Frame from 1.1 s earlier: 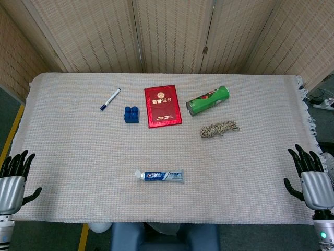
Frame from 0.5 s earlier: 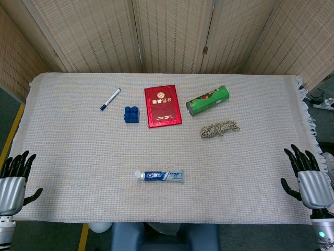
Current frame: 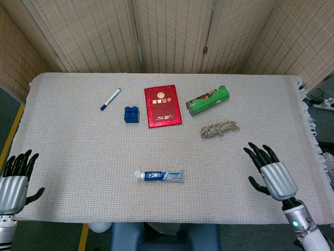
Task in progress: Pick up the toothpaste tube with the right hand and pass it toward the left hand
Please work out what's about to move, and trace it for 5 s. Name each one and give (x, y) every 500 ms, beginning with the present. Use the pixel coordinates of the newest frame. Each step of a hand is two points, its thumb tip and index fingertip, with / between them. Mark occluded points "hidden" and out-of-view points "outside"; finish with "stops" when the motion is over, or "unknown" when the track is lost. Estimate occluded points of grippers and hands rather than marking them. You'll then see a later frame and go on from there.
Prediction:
blue and white toothpaste tube: (161, 176) (161, 176) (161, 176) (160, 176) (158, 175) (157, 173) (157, 173) (157, 174) (157, 174) (160, 169) (164, 159)
left robot hand: (44, 188)/(38, 154) (44, 189)/(38, 155) (44, 190)/(39, 155) (45, 191)/(40, 156) (44, 191)/(40, 156) (44, 191)/(39, 156) (43, 191)/(38, 156) (42, 192)/(37, 157) (42, 191)/(37, 157) (57, 182)/(58, 148) (91, 173)/(103, 150)
right robot hand: (249, 177)/(244, 148) (206, 181)/(190, 155) (180, 182)/(162, 156) (173, 182)/(156, 157) (168, 178)/(151, 154) (165, 179)/(148, 157) (162, 181)/(148, 165) (159, 180)/(149, 168) (157, 179)/(148, 169) (159, 174)/(152, 165) (163, 164)/(155, 155)

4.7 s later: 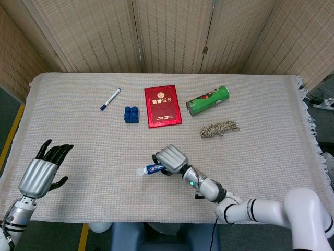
blue and white toothpaste tube: (162, 166) (166, 155) (166, 155) (164, 155) (162, 155) (160, 158) (152, 164) (140, 170) (133, 170) (132, 169) (141, 168)
left robot hand: (67, 177)/(73, 145) (107, 170)/(123, 154) (118, 176)/(136, 159) (122, 177)/(139, 161) (118, 176)/(135, 157) (117, 171)/(124, 145) (106, 162)/(117, 129) (120, 164)/(129, 129) (132, 168)/(139, 131) (135, 167)/(141, 129) (129, 167)/(133, 129)
right robot hand: (161, 170)/(154, 161) (163, 159)/(156, 152) (164, 159)/(156, 151) (162, 161)/(156, 152) (159, 161)/(153, 151) (159, 162)/(155, 153) (151, 169)/(148, 159) (138, 174)/(136, 163) (131, 175)/(130, 164) (130, 175)/(129, 164) (139, 172)/(137, 161)

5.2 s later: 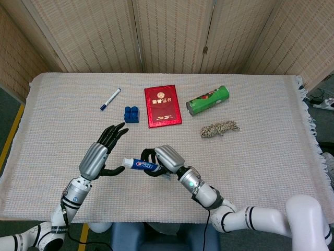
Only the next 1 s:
blue and white toothpaste tube: (147, 166) (162, 162) (161, 164)
left robot hand: (124, 167)/(128, 129) (114, 161)/(112, 127) (99, 161)/(90, 123)
right robot hand: (145, 171)/(142, 160) (160, 166)/(156, 157) (171, 159)/(161, 133)

